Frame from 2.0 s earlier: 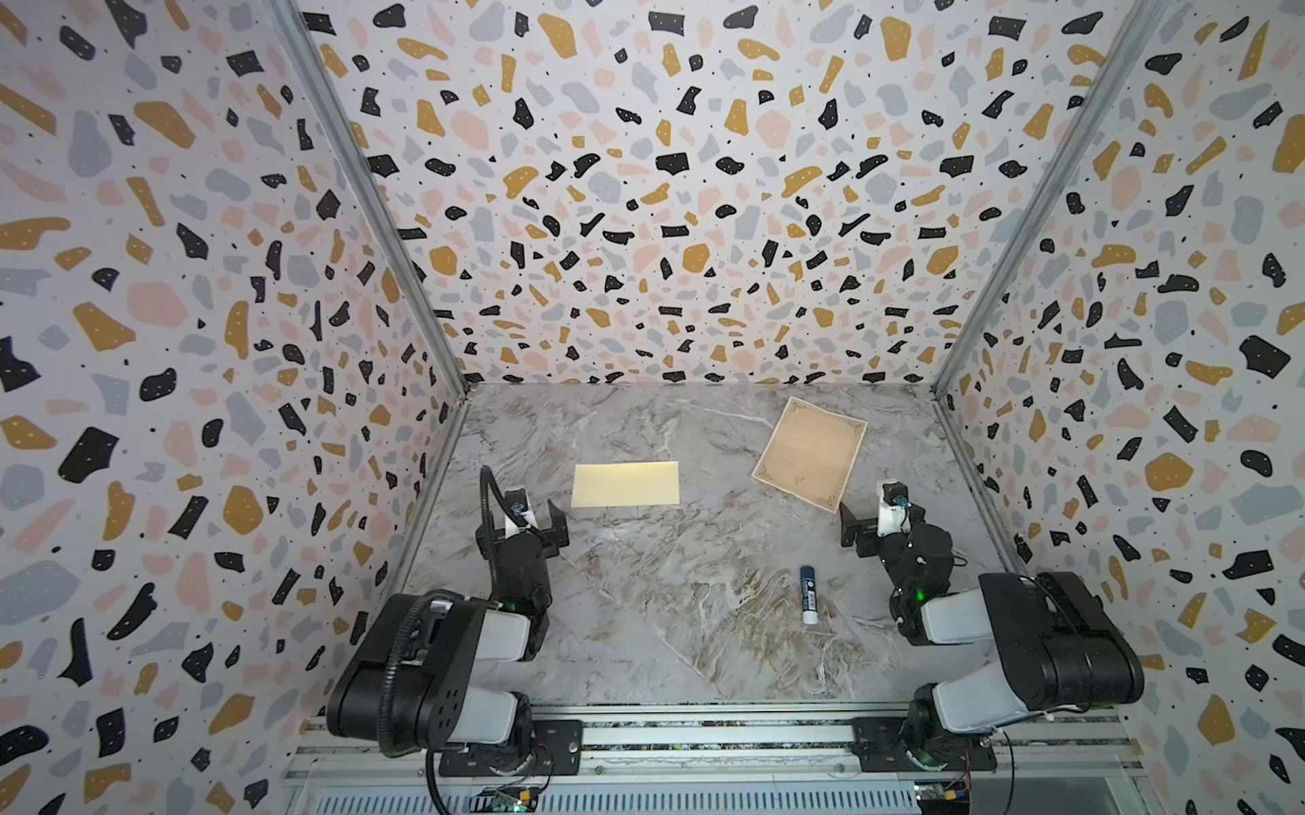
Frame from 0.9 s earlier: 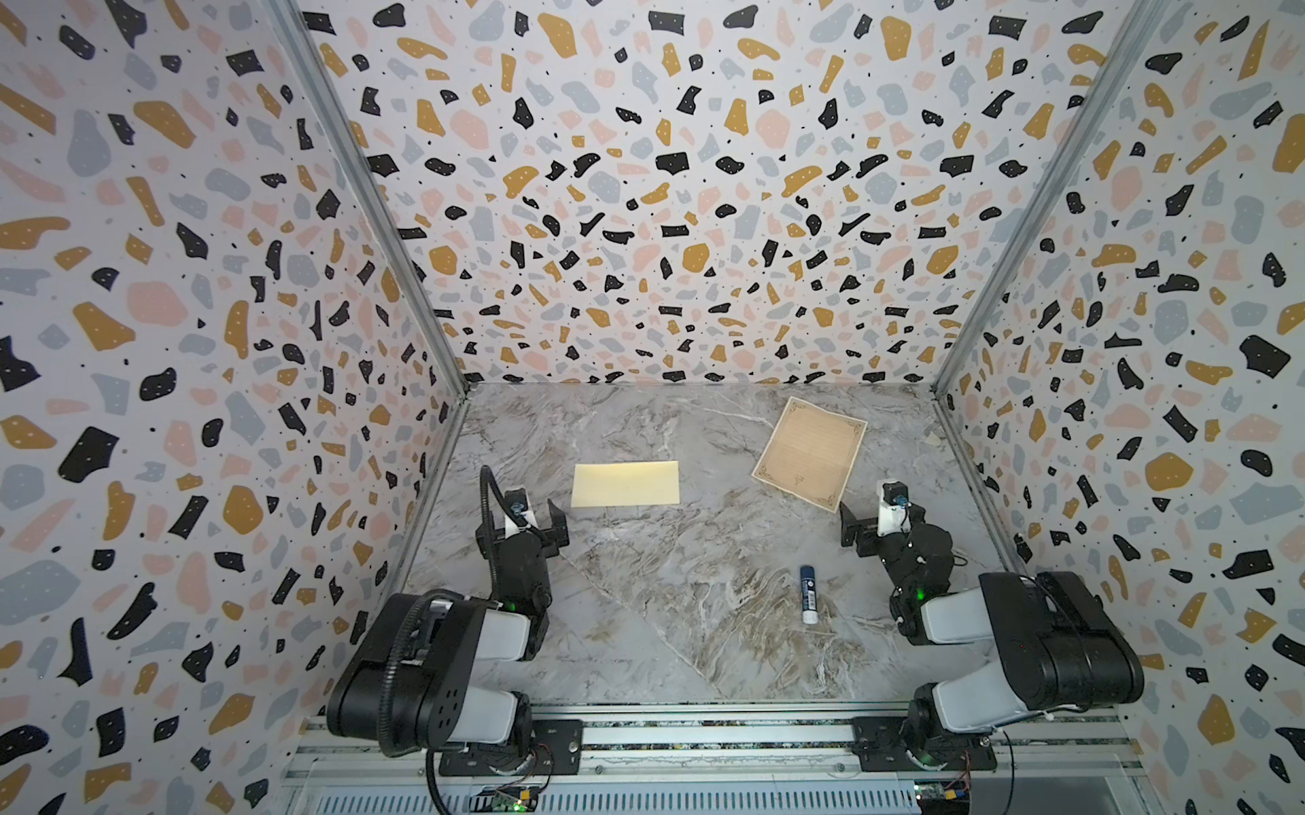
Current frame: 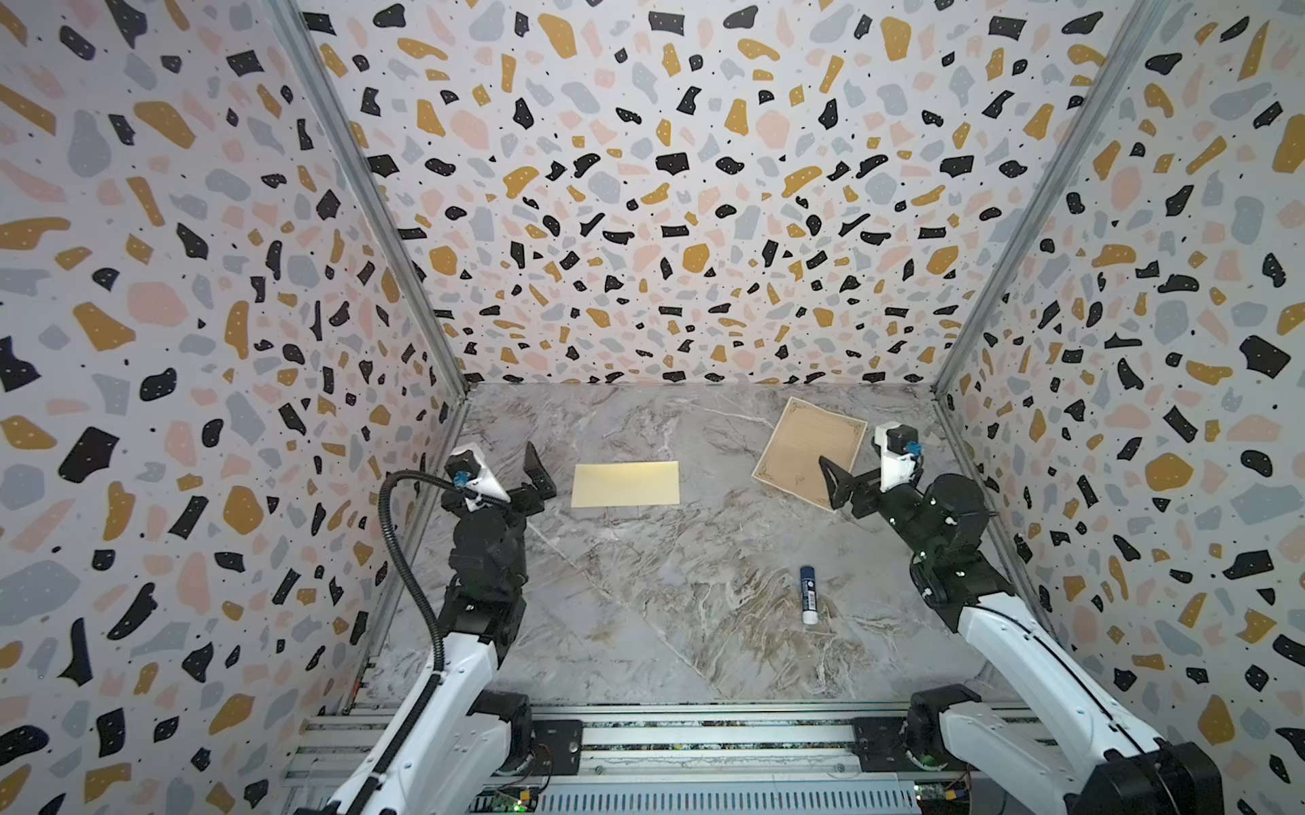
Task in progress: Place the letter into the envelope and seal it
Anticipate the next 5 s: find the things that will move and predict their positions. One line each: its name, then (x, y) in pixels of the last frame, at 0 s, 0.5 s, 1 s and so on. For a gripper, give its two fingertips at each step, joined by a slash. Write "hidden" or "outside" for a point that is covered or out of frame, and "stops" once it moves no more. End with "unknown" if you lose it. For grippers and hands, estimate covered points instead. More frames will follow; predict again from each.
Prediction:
tan and cream letter sheet: (809, 452) (809, 452) (809, 452) (809, 452) (809, 453) (811, 445) (839, 399) (818, 380) (755, 449) (723, 526) (717, 554)
robot's left gripper: (471, 464)/(530, 446) (554, 469)/(604, 466) (625, 511)/(669, 517) (628, 500)/(674, 511) (628, 501)/(674, 511) (626, 496)/(673, 508) (598, 476)/(650, 487) (604, 467)/(656, 491) (605, 460)/(657, 508) (630, 474)/(669, 532) (655, 499)/(674, 545)
robot's right gripper: (822, 458)/(871, 441) (852, 447)/(892, 453) (859, 433)/(882, 453) (856, 435)/(868, 452) (845, 423)/(854, 435) (840, 434)/(841, 435) (858, 383)/(858, 384) (843, 336)/(844, 335) (768, 419)/(768, 418) (724, 502)/(724, 501) (707, 528)/(707, 527)

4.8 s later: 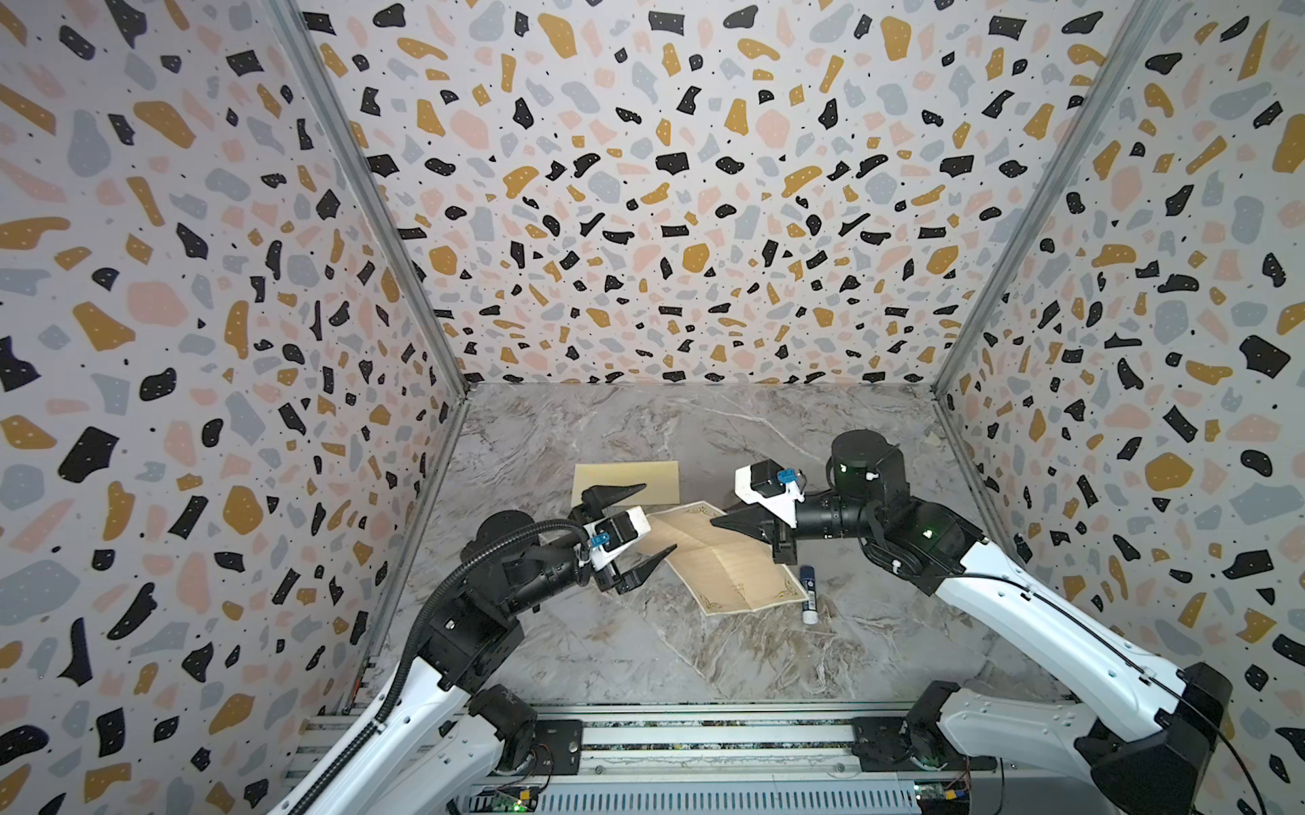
tan and cream letter sheet: (716, 554) (720, 554) (721, 543) (724, 533) (720, 519) (710, 505) (738, 511) (720, 554) (715, 565) (715, 556) (713, 546)
robot's left gripper: (647, 489)/(674, 545) (666, 522)/(671, 535) (667, 531)/(667, 532) (662, 524)/(663, 526) (663, 519)/(664, 521) (659, 510)/(674, 547) (657, 505)/(681, 570) (681, 505)/(696, 555) (696, 526)/(701, 556) (700, 543)/(701, 548) (694, 545)/(695, 547)
robot's right gripper: (711, 522)/(711, 521) (707, 527)/(707, 526) (719, 522)/(727, 495) (744, 520)/(758, 490) (747, 510)/(748, 509) (756, 489)/(756, 489) (750, 501)/(750, 500) (731, 532)/(731, 531) (719, 547)/(719, 546) (718, 548)/(718, 547) (744, 533)/(750, 511)

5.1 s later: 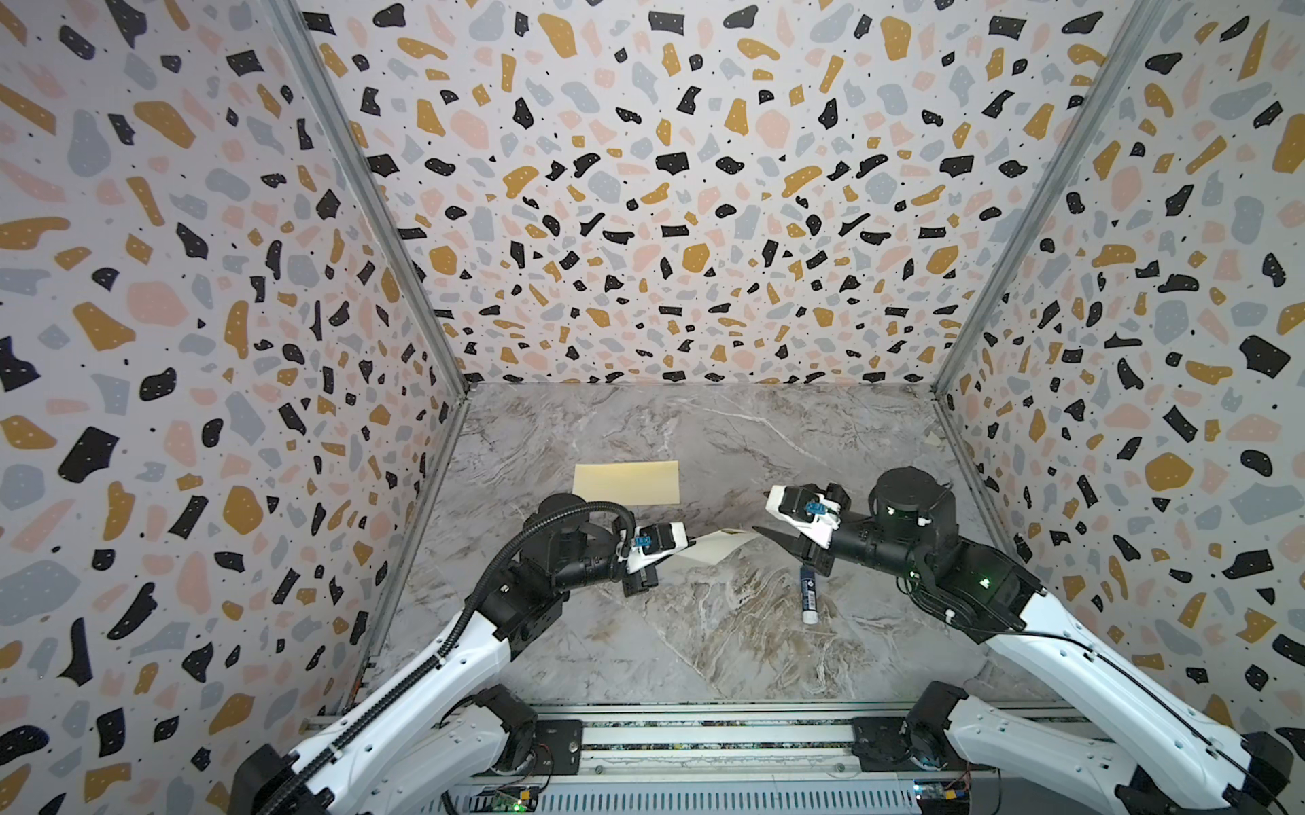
robot's right gripper: (753, 529)/(764, 498) (729, 546)/(735, 509) (713, 541)/(714, 531) (714, 537)/(714, 536) (729, 526)/(729, 525) (741, 521)/(741, 520) (743, 521)/(745, 513) (763, 524)/(779, 485) (724, 552)/(728, 523) (708, 555)/(710, 540) (707, 548)/(707, 547)

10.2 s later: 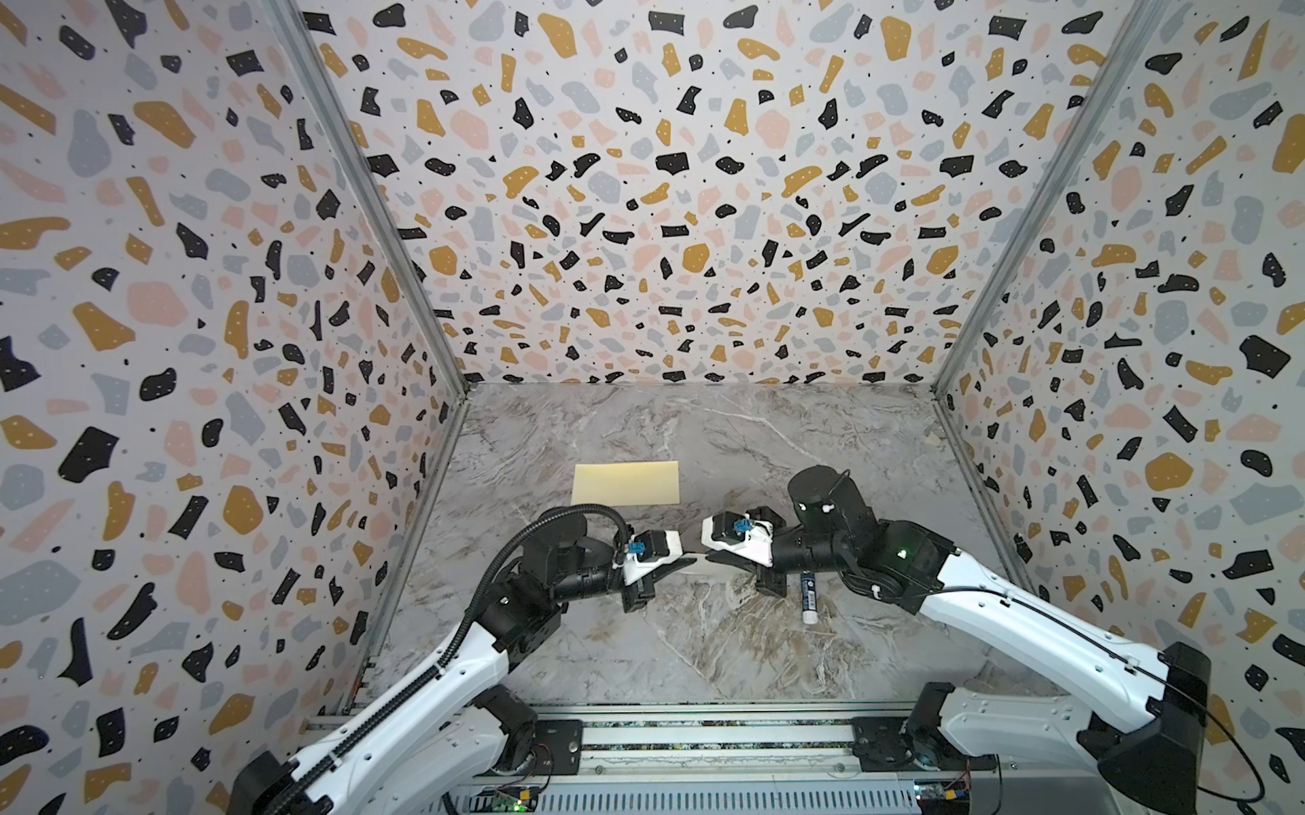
tan and cream letter sheet: (708, 566) (707, 564) (705, 554) (699, 539) (637, 488) (573, 456) (549, 450) stops
pale yellow envelope: (626, 483) (626, 483) (626, 483) (626, 483) (626, 483) (626, 483) (626, 483) (625, 481) (624, 478) (622, 475) (640, 427)
robot's left gripper: (693, 558)/(694, 561) (692, 558)/(693, 559) (691, 554)/(691, 555) (685, 545)/(685, 546) (619, 485)/(620, 486) (559, 466)/(560, 466) (536, 462)/(538, 462) stops
robot's right gripper: (708, 559)/(708, 558) (710, 556)/(711, 549) (727, 546)/(728, 541) (745, 549)/(746, 544) (728, 538)/(745, 500) (678, 487)/(705, 442) (649, 487)/(666, 446) (632, 466)/(642, 438) (627, 460)/(630, 451) (631, 458)/(631, 458) (652, 400)/(652, 400)

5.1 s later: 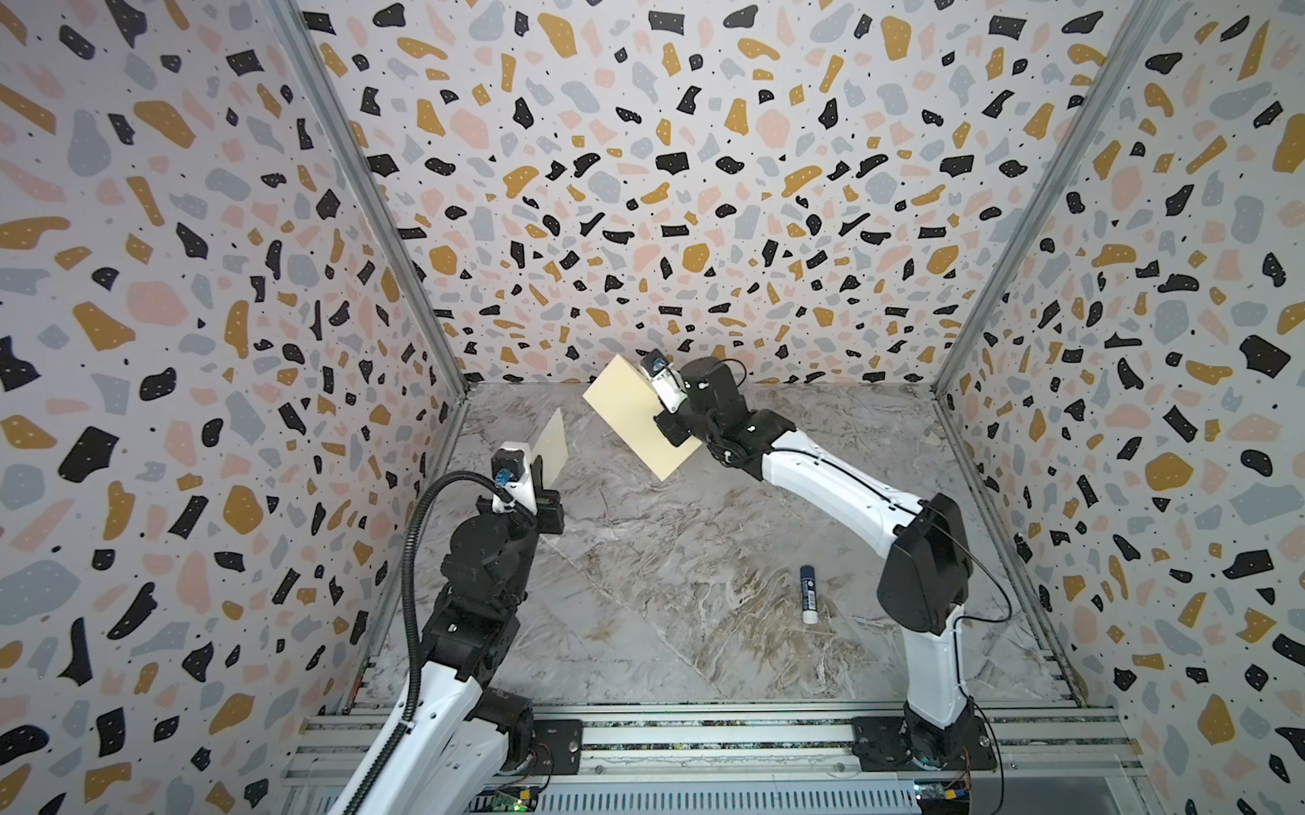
tan and cream letter sheet: (548, 446) (565, 444) (575, 445) (578, 446) (579, 446) (579, 446) (582, 446) (595, 449) (610, 452) (619, 454) (628, 456)
pale yellow envelope: (644, 416) (691, 463) (707, 504) (717, 529) (725, 547) (731, 558) stops
robot's left gripper: (537, 459)/(538, 459) (552, 455)/(553, 456) (560, 455)/(561, 456) (562, 456)/(563, 456) (563, 456)/(564, 456) (564, 456)/(565, 456) (565, 456)/(566, 457) (575, 452)/(575, 451) (582, 460)/(582, 460) (593, 462)/(593, 461) (601, 464)/(601, 463)
robot's right gripper: (661, 398)/(662, 398) (716, 447)/(716, 447) (744, 493)/(744, 493) (750, 518)/(750, 518) (756, 536)/(756, 536) (764, 548)/(766, 549) (763, 548)/(776, 553) (755, 505)/(779, 503) (745, 478)/(754, 486) (708, 463)/(715, 480) (683, 446)/(686, 463)

